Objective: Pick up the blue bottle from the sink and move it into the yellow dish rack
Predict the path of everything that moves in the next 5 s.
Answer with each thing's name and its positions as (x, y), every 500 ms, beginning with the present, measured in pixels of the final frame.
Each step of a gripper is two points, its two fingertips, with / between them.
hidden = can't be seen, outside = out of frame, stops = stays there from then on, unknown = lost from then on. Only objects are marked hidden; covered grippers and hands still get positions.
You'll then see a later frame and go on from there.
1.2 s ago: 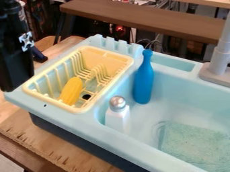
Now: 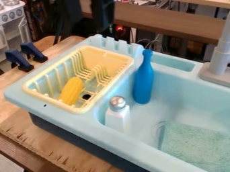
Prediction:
blue bottle: (144, 79) (144, 79) (144, 79) (144, 79) (145, 79) (146, 73) (118, 24) (87, 15) (79, 28) (82, 37) (83, 42)
black robot gripper: (75, 22)/(102, 31) (96, 36)/(122, 44) (116, 49)/(143, 57) (128, 56)/(154, 63) (136, 57)/(154, 61) (140, 52)/(151, 54) outside outside (67, 6)/(78, 6) (70, 15)/(81, 16) (72, 21)/(83, 22)

